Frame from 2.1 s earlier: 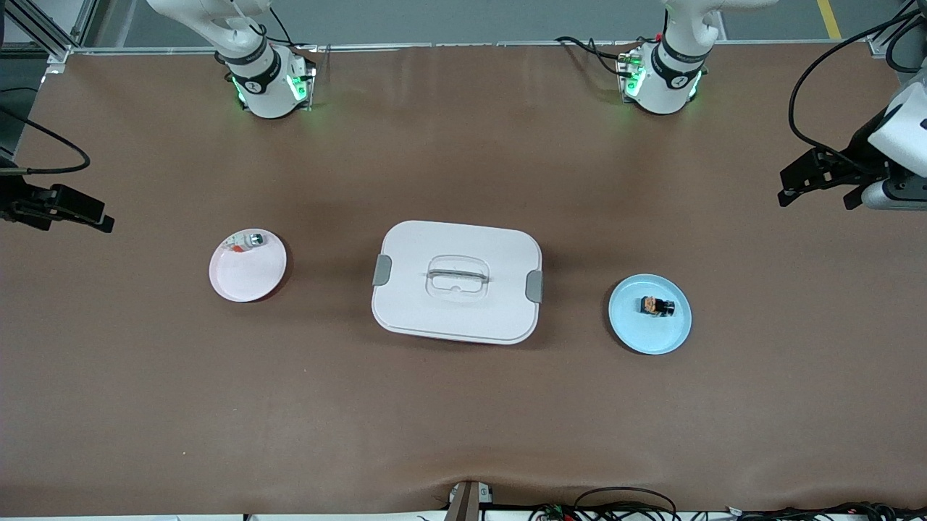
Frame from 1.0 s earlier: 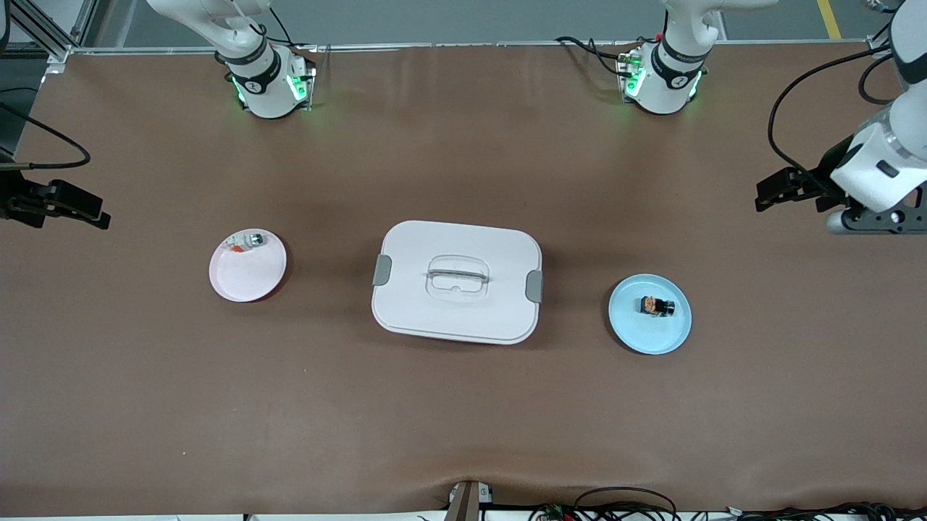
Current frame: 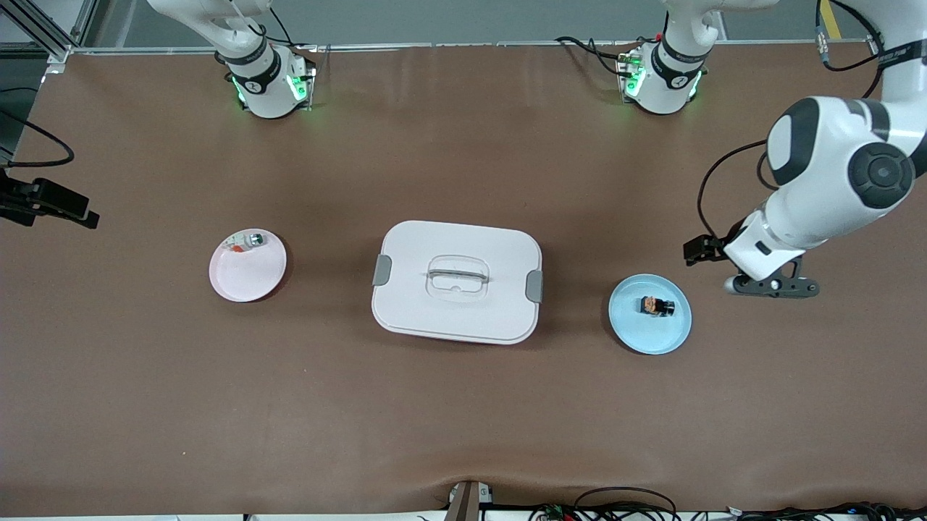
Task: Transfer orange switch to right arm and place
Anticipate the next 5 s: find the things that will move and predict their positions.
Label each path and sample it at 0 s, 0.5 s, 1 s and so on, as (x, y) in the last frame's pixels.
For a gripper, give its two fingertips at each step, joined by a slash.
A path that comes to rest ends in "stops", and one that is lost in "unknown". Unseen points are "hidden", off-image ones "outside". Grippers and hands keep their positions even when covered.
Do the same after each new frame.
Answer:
orange and black switch: (658, 307) (658, 307) (658, 307) hidden hidden hidden hidden hidden (690, 259) (687, 229) (632, 191)
robot's left gripper: (689, 262)/(736, 265) (661, 285)/(704, 290) (651, 293)/(691, 297) (643, 303)/(682, 307) (640, 305)/(679, 310) (640, 305)/(675, 310) (642, 306)/(671, 310) (651, 307)/(681, 310) (673, 279)/(705, 279) (686, 229)/(721, 225) (624, 196)/(657, 182)
robot's right gripper: (35, 220)/(94, 222) (32, 218)/(90, 221) (31, 216)/(89, 221) (31, 209)/(89, 214) (36, 199)/(92, 203) (37, 191)/(94, 194) (31, 181)/(90, 183) (30, 182)/(89, 185) (27, 181)/(86, 185) (26, 181)/(86, 185) (10, 180)/(72, 184)

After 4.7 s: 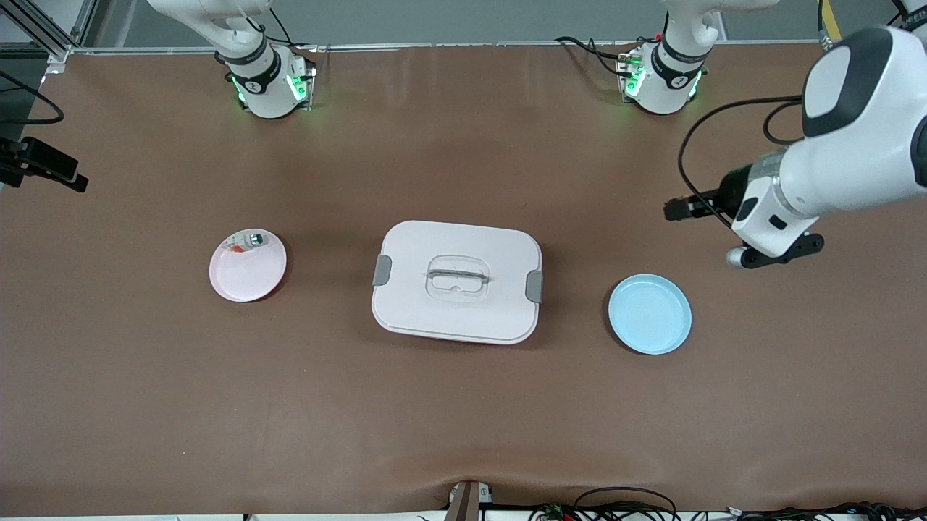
orange and black switch: (676, 210) (593, 178) (523, 168) (453, 158) (414, 150) (399, 144) (387, 139) stops
robot's left gripper: (667, 213)/(702, 205) (584, 180)/(615, 160) (501, 177)/(518, 144) (432, 182)/(438, 143) (395, 170)/(401, 131) (382, 161)/(389, 123) stops
robot's right gripper: (23, 182)/(83, 186) outside/(56, 180) outside/(45, 178) outside/(29, 164) (31, 167)/(77, 159) (107, 172)/(135, 162) (220, 180)/(251, 170) (298, 161)/(336, 143) (333, 154)/(372, 135) (350, 152)/(390, 134) (363, 153)/(403, 135)

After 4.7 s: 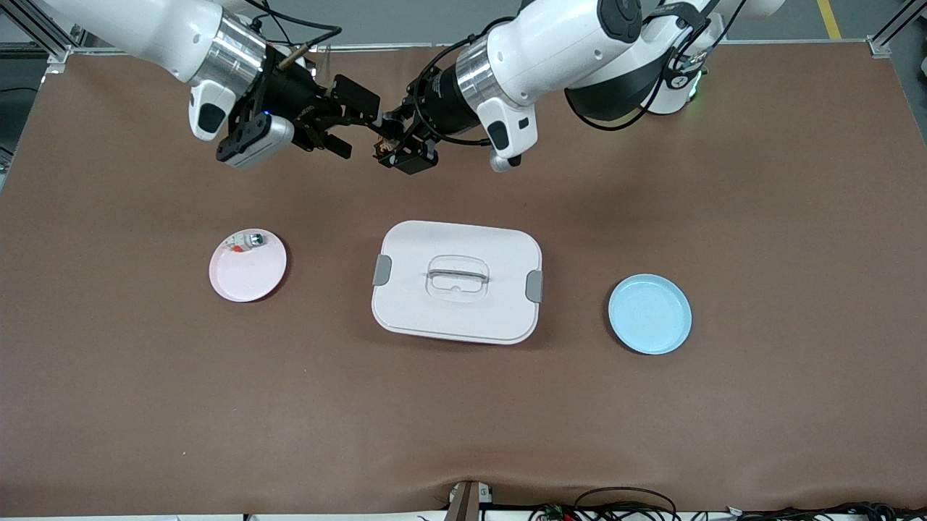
orange and black switch: (388, 137) (386, 136) (384, 134) (382, 134) (380, 137) (329, 164) (240, 205) (165, 233) (182, 246) (204, 257) (220, 263)
robot's left gripper: (383, 161)/(390, 122) (383, 160)/(389, 121) (381, 157)/(388, 119) (380, 156)/(387, 118) (383, 163)/(392, 111) (392, 172)/(399, 120) (435, 223)/(438, 172) (471, 252)/(476, 207) (522, 275)/(535, 236) (566, 280)/(594, 255) (617, 288)/(657, 276)
robot's right gripper: (353, 152)/(392, 134) (367, 153)/(407, 136) (381, 150)/(406, 139) (389, 146)/(403, 139) (385, 150)/(400, 143) (341, 178)/(357, 166) (235, 220)/(248, 204) (159, 244)/(168, 227) (177, 256)/(184, 240) (202, 266)/(209, 252) (217, 274)/(223, 261)

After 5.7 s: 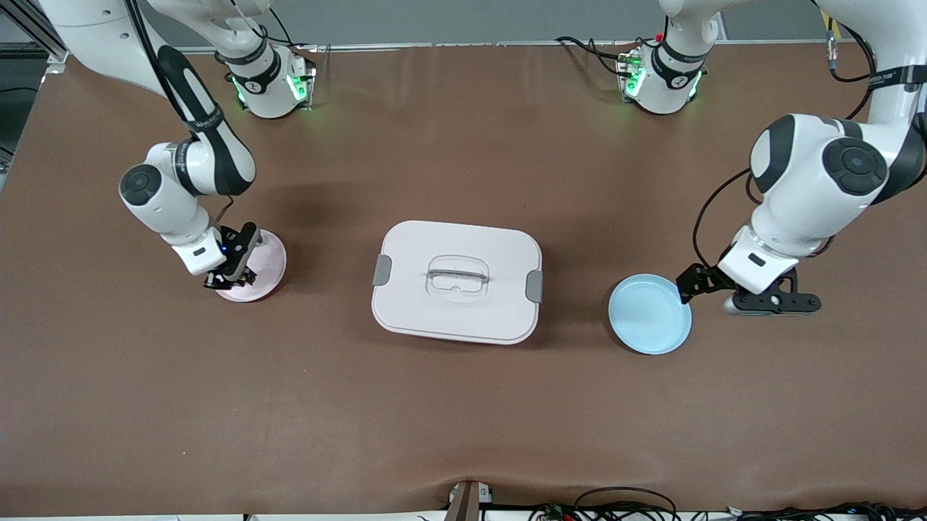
robot's left gripper: (685, 300)/(733, 301) (713, 306)/(763, 305) (753, 294)/(805, 294) (778, 279)/(835, 279) (779, 275)/(838, 275) (785, 263)/(845, 262) (790, 229)/(853, 228) (801, 221)/(863, 220) stops
robot's right gripper: (238, 285)/(244, 273) (254, 284)/(258, 272) (255, 284)/(260, 272) (254, 282)/(259, 270) (252, 274)/(256, 262) (251, 273)/(255, 260) (253, 272)/(256, 259) (252, 273)/(256, 260) (245, 283)/(255, 250) (235, 280)/(245, 244) (209, 268)/(229, 233)

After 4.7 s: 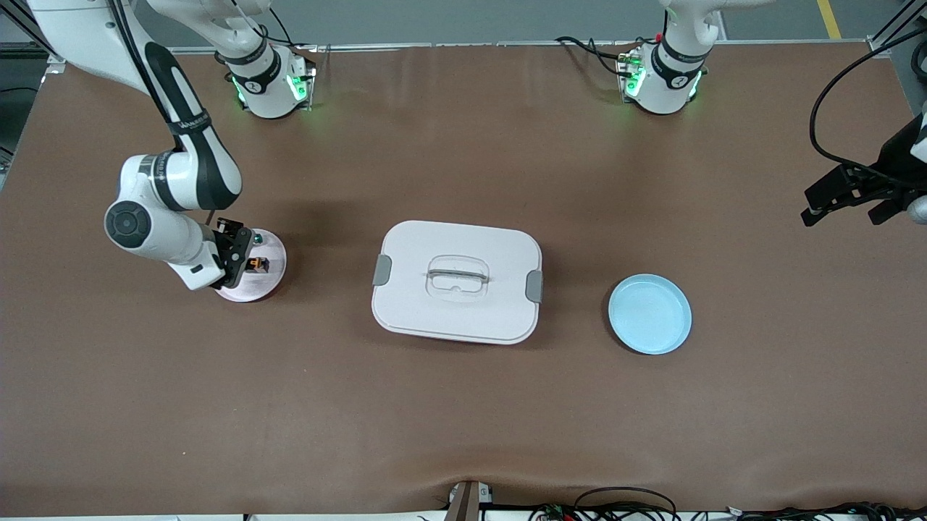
robot's left gripper: (807, 222)/(869, 220) (806, 222)/(868, 220) (792, 224)/(853, 223) (788, 226)/(849, 226) (789, 226)/(850, 226) (789, 226)/(850, 226) (789, 226)/(850, 226) (789, 226)/(850, 226) (788, 223)/(848, 223) (781, 199)/(841, 198) (772, 202)/(831, 202)
robot's right gripper: (228, 276)/(241, 240) (196, 261)/(223, 228) (143, 248)/(184, 221) (63, 243)/(113, 221) (27, 224)/(85, 219) (29, 220)/(86, 216) (12, 220)/(75, 214) (13, 215)/(76, 203) (7, 195)/(69, 189) (15, 184)/(77, 183) (26, 184)/(88, 183)

